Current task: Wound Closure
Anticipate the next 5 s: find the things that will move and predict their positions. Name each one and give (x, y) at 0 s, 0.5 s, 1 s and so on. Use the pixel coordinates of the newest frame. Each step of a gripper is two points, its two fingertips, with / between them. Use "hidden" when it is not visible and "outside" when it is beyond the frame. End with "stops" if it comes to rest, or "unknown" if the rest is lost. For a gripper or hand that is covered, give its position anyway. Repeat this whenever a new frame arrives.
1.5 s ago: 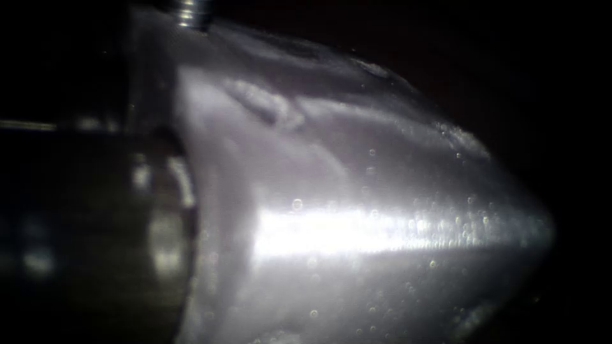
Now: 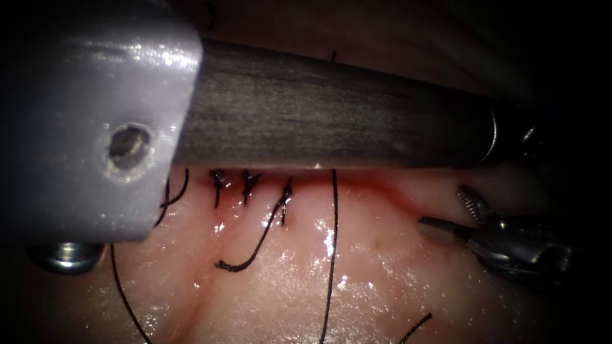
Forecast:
short black suture tail: (258, 239) (258, 239) (258, 239) (258, 239) (258, 239) (258, 239) (258, 239) (259, 239) (261, 239) (267, 236) (269, 232)
left gripper: (555, 143)/(553, 148) (483, 121)/(479, 128) (394, 102)/(388, 112) (325, 108)/(320, 119) (288, 117)/(271, 160) (262, 170)/(229, 224) (248, 199)/(214, 255) (256, 218)/(223, 275) (264, 230)/(236, 280) (260, 247)/(255, 256) (262, 240)/(256, 252)

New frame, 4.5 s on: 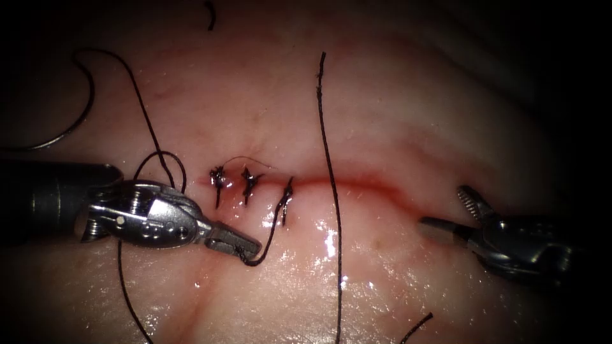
short black suture tail: (267, 236) (269, 232) (263, 237) (264, 235) (268, 231) (265, 224) (263, 221) (261, 217) stops
left gripper: (260, 247)/(255, 256) (262, 240)/(256, 252) (265, 217)/(225, 293) (265, 222)/(238, 274) (258, 238)/(252, 250) (257, 229)/(251, 240) (255, 224)/(248, 234) (251, 219)/(245, 230) stops
right gripper: (460, 186)/(419, 223) (460, 186)/(419, 223) (460, 186)/(419, 223) (460, 186)/(419, 223) (460, 186)/(419, 223) (458, 178)/(417, 217) (434, 165)/(397, 210) (333, 177)/(314, 240) (284, 170)/(269, 234) (250, 164)/(243, 226) (241, 162)/(236, 220)

